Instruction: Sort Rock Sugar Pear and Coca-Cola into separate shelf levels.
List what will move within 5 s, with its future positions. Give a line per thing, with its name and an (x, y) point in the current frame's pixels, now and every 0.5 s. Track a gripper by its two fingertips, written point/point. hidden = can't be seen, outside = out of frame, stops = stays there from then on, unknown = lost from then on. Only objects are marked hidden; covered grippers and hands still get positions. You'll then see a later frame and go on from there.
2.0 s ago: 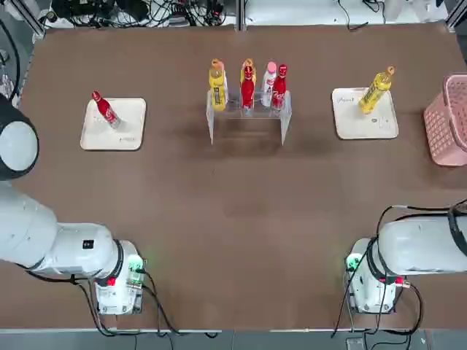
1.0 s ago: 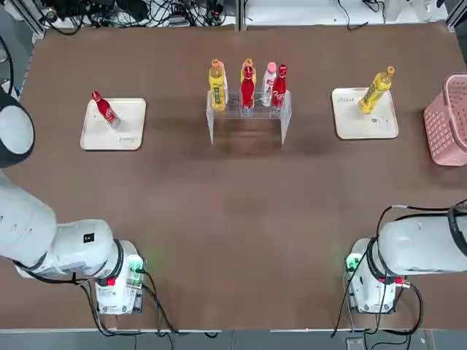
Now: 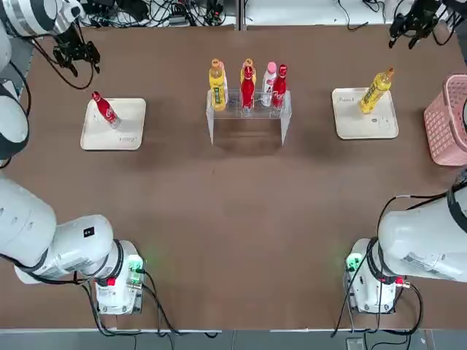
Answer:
red Coca-Cola bottle: (107, 111) (107, 111) (107, 111) (107, 111) (118, 83) (129, 56) (155, 46) (188, 67) (209, 76) (214, 79) (214, 83)
yellow pear drink bottle: (376, 91) (376, 91) (376, 91) (376, 91) (376, 91) (376, 91) (375, 88) (375, 67) (355, 49) (330, 37) (308, 36)
left gripper: (77, 76)/(98, 72) (82, 85)/(99, 81) (87, 94)/(100, 89) (92, 103)/(101, 98) (103, 70)/(112, 66) (113, 38)/(124, 34) (140, 25)/(152, 22) (176, 46)/(188, 44) (198, 57)/(210, 54) (204, 60)/(216, 58) (205, 65)/(217, 62)
right gripper: (390, 47)/(410, 48) (388, 56)/(406, 57) (386, 64)/(402, 65) (383, 73)/(398, 74) (384, 73)/(397, 74) (384, 73)/(395, 74) (384, 70)/(393, 70) (385, 43)/(395, 43) (364, 20)/(374, 20) (337, 8)/(348, 9) (312, 9)/(324, 10)

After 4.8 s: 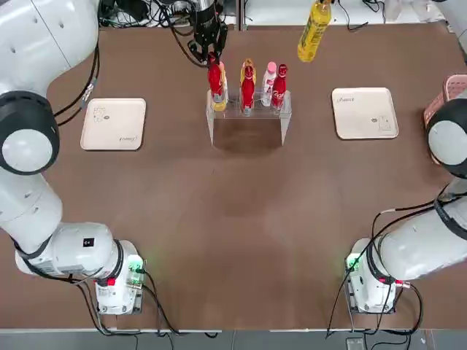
red Coca-Cola bottle: (215, 79) (212, 88) (215, 86) (216, 88) (216, 90) stops
yellow pear drink bottle: (314, 31) (298, 45) (291, 45) (286, 57) (281, 69) (276, 81) (274, 85) stops
left gripper: (206, 62)/(218, 59) (204, 70)/(216, 67) (207, 69)/(219, 66) (208, 71)/(219, 68) (208, 73)/(220, 70) (208, 75)/(220, 72) (204, 77)/(223, 68) (167, 49)/(190, 37) outside outside outside
right gripper: (320, 2)/(331, 3) (301, 20)/(312, 20) (295, 20)/(306, 22) (289, 33)/(300, 34) (283, 45)/(294, 46) (278, 57)/(289, 58) (277, 63)/(287, 63) (275, 55)/(294, 59) (291, 30)/(314, 40) outside outside

